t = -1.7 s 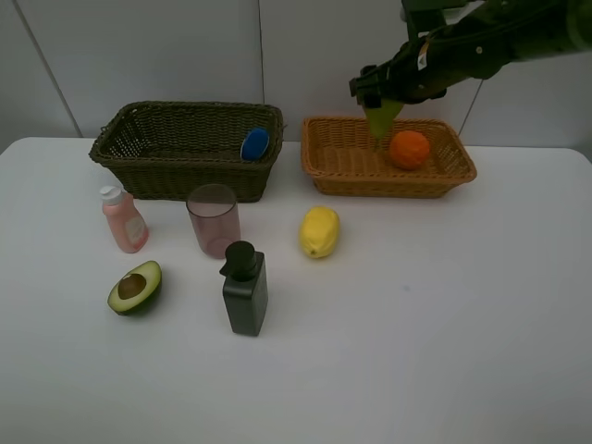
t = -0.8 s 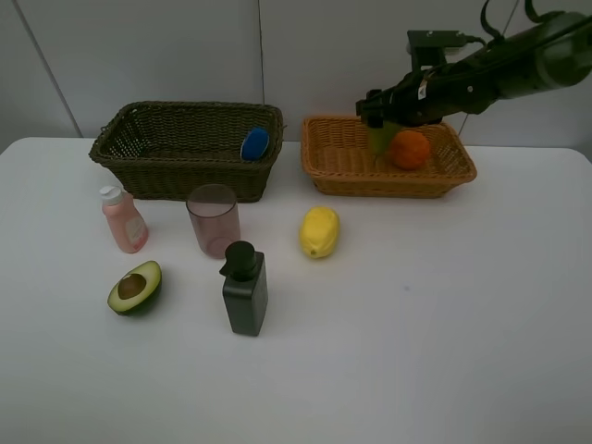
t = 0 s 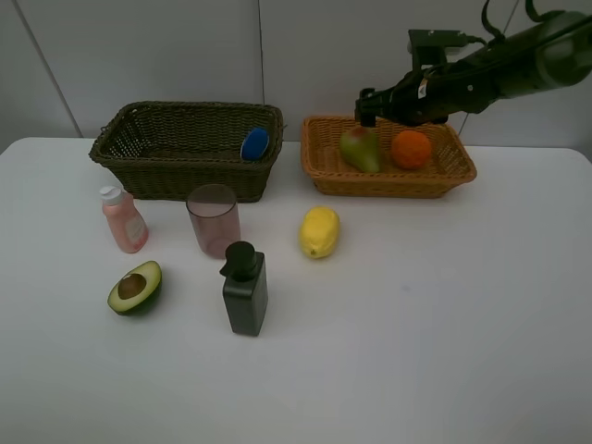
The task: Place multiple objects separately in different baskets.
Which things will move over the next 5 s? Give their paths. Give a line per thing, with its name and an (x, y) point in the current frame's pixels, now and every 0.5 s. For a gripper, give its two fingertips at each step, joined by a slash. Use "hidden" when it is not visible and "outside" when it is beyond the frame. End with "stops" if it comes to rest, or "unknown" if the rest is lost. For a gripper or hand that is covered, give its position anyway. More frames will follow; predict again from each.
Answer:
green pear: (361, 150) (370, 147) (375, 146) (375, 146) hidden hidden hidden hidden hidden hidden hidden
right gripper: (363, 127)/(413, 128) (365, 115)/(421, 115) (352, 119)/(414, 125) (318, 144)/(386, 157) (296, 176)/(364, 192) (290, 207)/(357, 224) (288, 229)/(350, 246) (292, 230)/(344, 245) (295, 231)/(339, 244) stops

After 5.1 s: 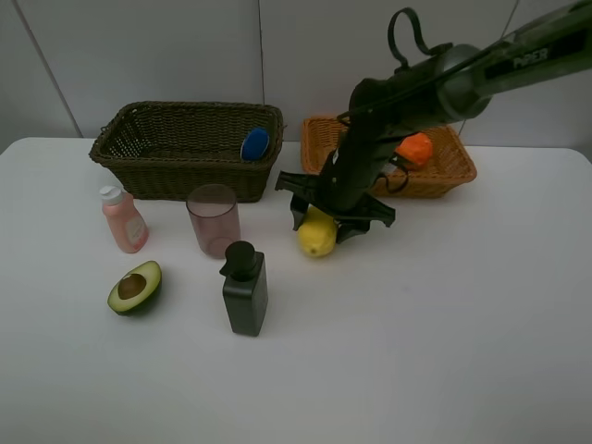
yellow lemon: (317, 230) (329, 195) (345, 159) (365, 119) (368, 126) (363, 140) (354, 151) (347, 157) (341, 158) stops
right gripper: (296, 229)/(338, 242) (304, 195)/(350, 207) (322, 156)/(367, 164) (342, 113)/(386, 121) (348, 117)/(388, 126) (345, 132)/(381, 141) (338, 133)/(386, 146) (338, 129)/(394, 145) (341, 123)/(397, 140) (337, 118)/(399, 131) (326, 113)/(401, 123)

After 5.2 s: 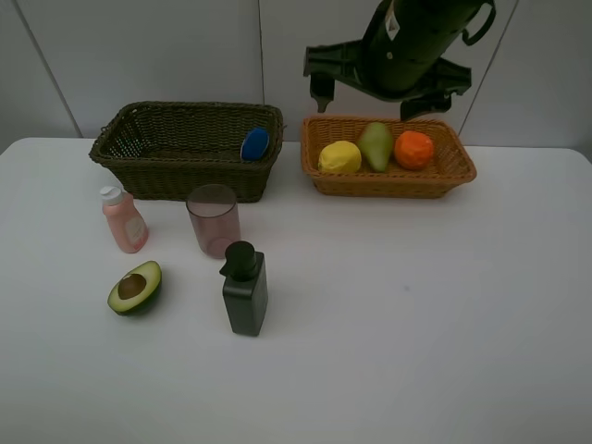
right gripper: (321, 112)/(403, 120) (260, 135)/(366, 151) (198, 188)/(311, 205) (195, 233)/(294, 245) (199, 265)/(287, 274) (203, 275)/(287, 283) (206, 280)/(289, 288) (212, 281)/(286, 287) (232, 282)/(269, 286) stops

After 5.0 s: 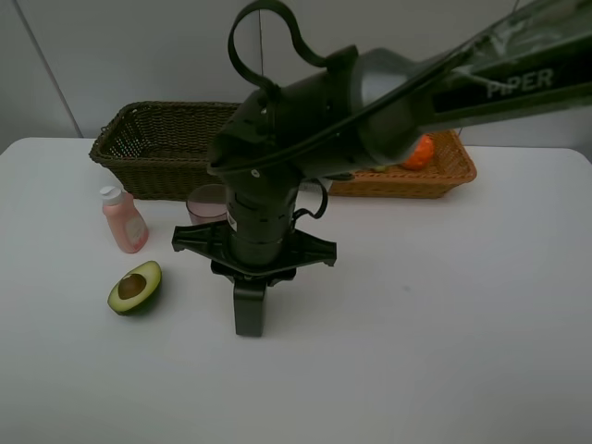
black pump bottle: (250, 290) (254, 241) (262, 159) (227, 89) (224, 103) (223, 115) (224, 124) (227, 130) (224, 142) (221, 147) (220, 148)
right gripper: (232, 281)/(269, 285) (236, 231)/(275, 236) (242, 149)/(283, 151) (209, 74)/(249, 76) (207, 94)/(241, 96) (209, 109)/(240, 111) (211, 120)/(240, 122) (214, 126)/(243, 127) (206, 131)/(254, 133) (202, 131)/(256, 134) (205, 109)/(263, 110)

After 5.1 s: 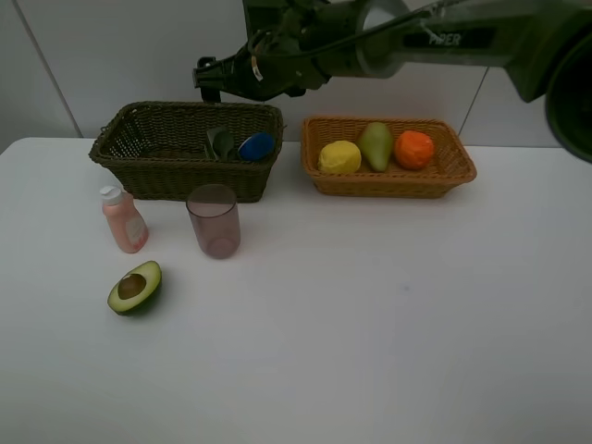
right gripper: (206, 103)/(265, 103) (238, 70)/(311, 63) (310, 85)/(378, 76) (412, 125)/(447, 132) (496, 162)/(553, 179) outside outside outside outside outside outside

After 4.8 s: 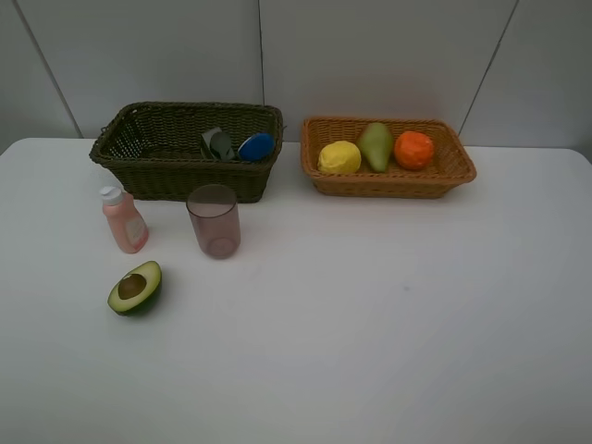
left gripper: outside outside outside outside outside (9, 174)/(60, 172) (41, 170)/(105, 169) (73, 191)/(130, 190) (91, 211)/(144, 212) (96, 216)/(148, 218) (98, 216)/(150, 218)

